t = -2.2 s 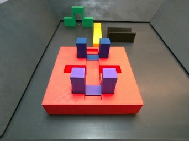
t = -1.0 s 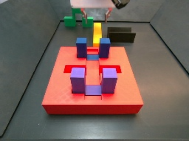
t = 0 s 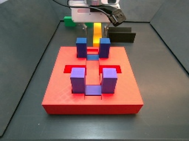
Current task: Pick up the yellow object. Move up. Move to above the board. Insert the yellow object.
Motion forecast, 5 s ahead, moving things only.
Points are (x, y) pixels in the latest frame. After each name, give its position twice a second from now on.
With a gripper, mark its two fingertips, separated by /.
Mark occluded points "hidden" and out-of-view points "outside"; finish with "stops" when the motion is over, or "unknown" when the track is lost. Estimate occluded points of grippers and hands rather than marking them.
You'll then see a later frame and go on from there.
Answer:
yellow bar: (97, 34) (96, 34) (94, 34) (92, 33) (91, 31) (91, 18) hidden hidden hidden hidden hidden
gripper: (104, 35)/(87, 35) (100, 37)/(90, 37) (98, 35)/(90, 36) (95, 35)/(88, 35) (95, 35)/(88, 35) (95, 26)/(87, 26) outside outside outside outside outside

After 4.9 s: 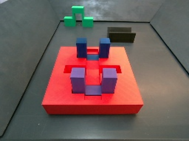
yellow bar: hidden (88, 5) (89, 29) (91, 39) (94, 45) (96, 50) (95, 51) (93, 51) (92, 52) (94, 53) (94, 56)
gripper: outside outside (98, 26)/(82, 26) (105, 42)/(90, 42) (104, 47)/(89, 46) (103, 49)/(89, 48) (101, 49)/(87, 49) (101, 49)/(87, 49) (99, 50)/(85, 49) (100, 50)/(86, 50) (101, 52)/(87, 51)

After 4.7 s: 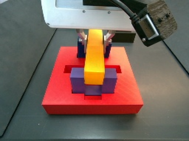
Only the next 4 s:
yellow bar: (95, 54) (94, 57) (93, 60) (92, 63) (92, 66) (93, 69) (94, 71) stops
gripper: (102, 51)/(88, 50) (100, 52)/(87, 52) (98, 57)/(85, 56) (98, 60)/(85, 59) (98, 63)/(85, 62) (98, 66)/(86, 65) stops

